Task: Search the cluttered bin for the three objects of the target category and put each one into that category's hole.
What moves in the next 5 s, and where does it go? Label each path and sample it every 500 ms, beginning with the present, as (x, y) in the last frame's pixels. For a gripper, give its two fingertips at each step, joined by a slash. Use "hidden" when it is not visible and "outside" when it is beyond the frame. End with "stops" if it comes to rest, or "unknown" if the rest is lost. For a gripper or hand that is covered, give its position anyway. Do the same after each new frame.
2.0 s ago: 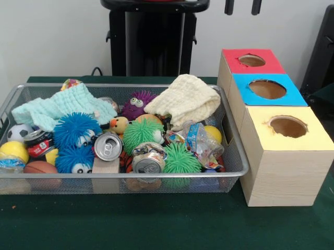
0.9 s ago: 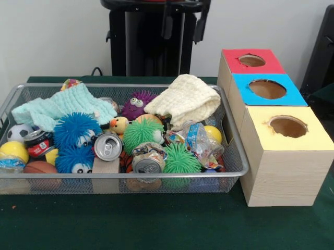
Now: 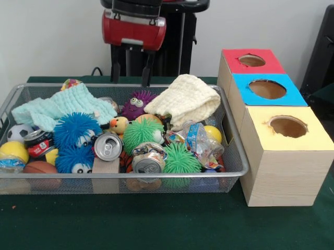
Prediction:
yellow plush duck: (118, 128) (118, 128) (118, 128) (118, 128) (118, 128) (117, 127) (115, 127) (115, 127) (115, 126) (116, 126) (125, 119)
gripper: (138, 85)/(116, 83) (136, 110)/(114, 108) (135, 125)/(113, 124) (135, 127)/(114, 126) (129, 126)/(110, 125) (117, 126)/(99, 125) (119, 129)/(102, 128) (120, 129)/(103, 128) (119, 126)/(119, 126) (121, 126)/(121, 126) (130, 122)/(129, 122)

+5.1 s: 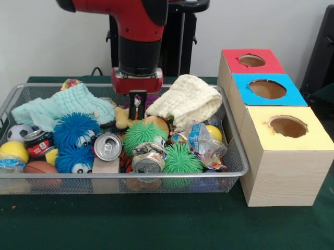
yellow plush duck: (127, 118) (141, 104) (147, 88) (176, 71) (214, 54) (233, 45) (239, 42) (241, 49) (246, 52) stops
gripper: (135, 120)/(134, 120) (148, 104)/(148, 104) (152, 86)/(152, 86) (183, 69)/(183, 69) (232, 48)/(232, 48) (244, 38)/(244, 38) (244, 41)/(244, 41) (246, 49)/(246, 49) (252, 54)/(252, 54) (267, 57)/(251, 56) (268, 56)/(252, 55)

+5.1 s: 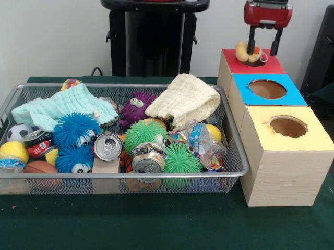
gripper: (268, 55)/(251, 54) (273, 39)/(256, 38) (279, 33)/(261, 32) (258, 39)/(258, 39) (253, 44)/(253, 44) (243, 52)/(243, 52) (240, 52)/(240, 52) (245, 49)/(245, 49) (252, 44)/(252, 44) (248, 41)/(248, 41) (220, 54)/(220, 54)

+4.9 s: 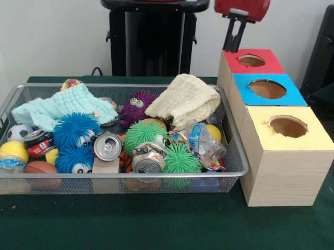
green spiky ball with eyes: (146, 139) (146, 139) (146, 139) (146, 139) (146, 139) (146, 139) (145, 139) (140, 137) (128, 143) (118, 145) (132, 142)
crushed clear plastic bottle: (205, 143) (205, 143) (205, 143) (205, 143) (205, 143) (204, 144) (198, 136) (195, 130) (207, 142) stops
silver-topped soda can: (108, 147) (108, 147) (108, 147) (108, 147) (108, 147) (108, 147) (108, 147) (108, 147) (101, 147) (89, 149) (100, 147)
gripper: (226, 51)/(226, 51) (194, 64)/(194, 64) (178, 75)/(157, 68) (183, 90)/(162, 85) (194, 112)/(175, 109) (193, 123)/(176, 119) (177, 129)/(159, 123) (157, 135)/(140, 129) (136, 140)/(118, 132) (123, 135)/(104, 125) (108, 125)/(89, 114)

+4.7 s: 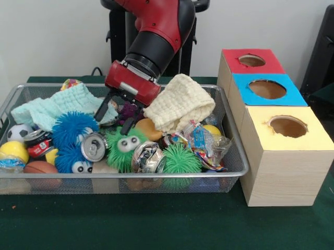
green spiky ball with eyes: (125, 147) (136, 138) stops
silver-topped soda can: (95, 147) (103, 147) (106, 148) stops
gripper: (117, 129)/(98, 118) (101, 127)/(83, 117) (107, 115)/(89, 104) (107, 103)/(89, 91) (95, 99)/(77, 86) (83, 99)/(65, 87) (104, 108)/(85, 99) (155, 109)/(133, 103) (167, 129)/(143, 124) (151, 161)/(126, 157) (146, 180)/(120, 176)

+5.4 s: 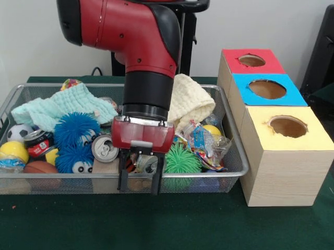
green spiky ball with eyes: (138, 136) (138, 136) (138, 136) (138, 136) (137, 135) (135, 133) (136, 120) (141, 102) (143, 102) (133, 114) (118, 121)
crushed patterned can: (149, 157) (149, 157) (149, 157) (149, 157) (148, 156) (145, 154) (132, 128) (123, 92) (125, 87) (120, 94) (121, 95)
gripper: (148, 192)/(124, 189) (146, 189)/(124, 187) (166, 165)/(142, 163) (178, 161)/(156, 159) (176, 165)/(155, 164) (164, 162)/(144, 159) (136, 145)/(117, 140) (128, 96)/(112, 90) (149, 100)/(133, 96) (181, 133)/(161, 132) (220, 102)/(197, 99)

